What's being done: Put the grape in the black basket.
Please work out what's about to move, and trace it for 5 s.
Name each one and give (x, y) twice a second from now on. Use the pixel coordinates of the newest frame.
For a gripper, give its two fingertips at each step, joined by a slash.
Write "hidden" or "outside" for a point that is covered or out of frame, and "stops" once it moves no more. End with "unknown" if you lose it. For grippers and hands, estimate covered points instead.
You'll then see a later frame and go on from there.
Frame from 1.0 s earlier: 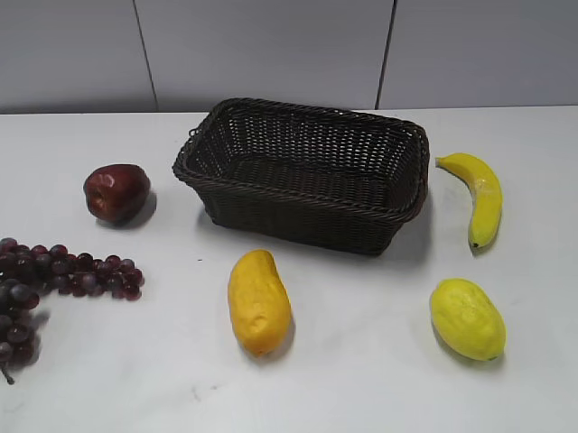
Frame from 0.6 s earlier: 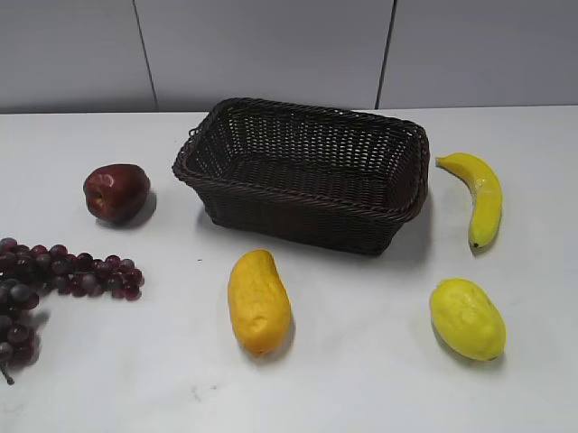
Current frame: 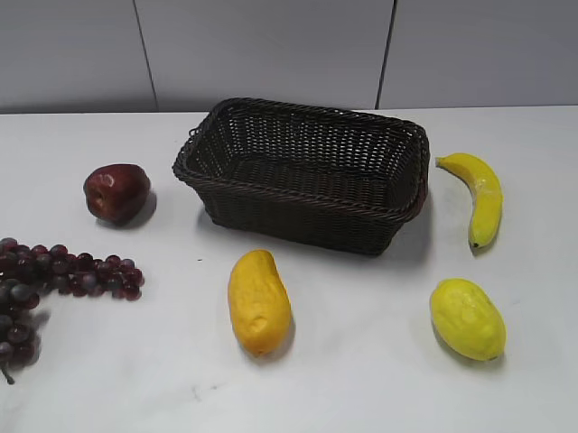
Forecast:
bunch of dark purple grapes: (47, 289) (47, 289) (47, 289) (48, 292) (37, 248) (64, 137) (193, 79) (286, 69) (313, 145) (327, 182) (327, 182)
robot's left gripper: outside outside outside outside/(15, 293) outside outside outside (293, 51)/(301, 55) (297, 118)/(341, 134) (145, 73)/(183, 80) outside/(25, 149)

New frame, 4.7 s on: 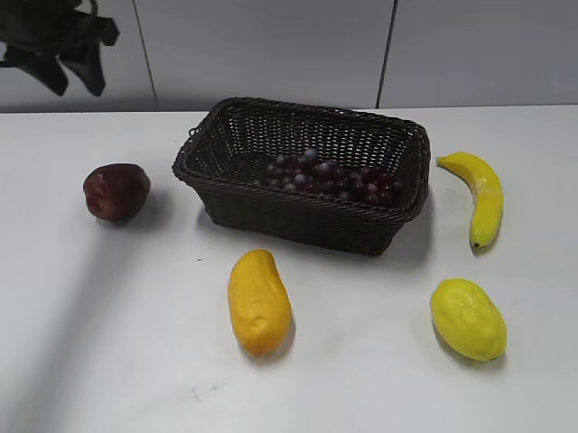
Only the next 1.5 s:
robot's left gripper: (61, 89)/(99, 94) outside outside outside

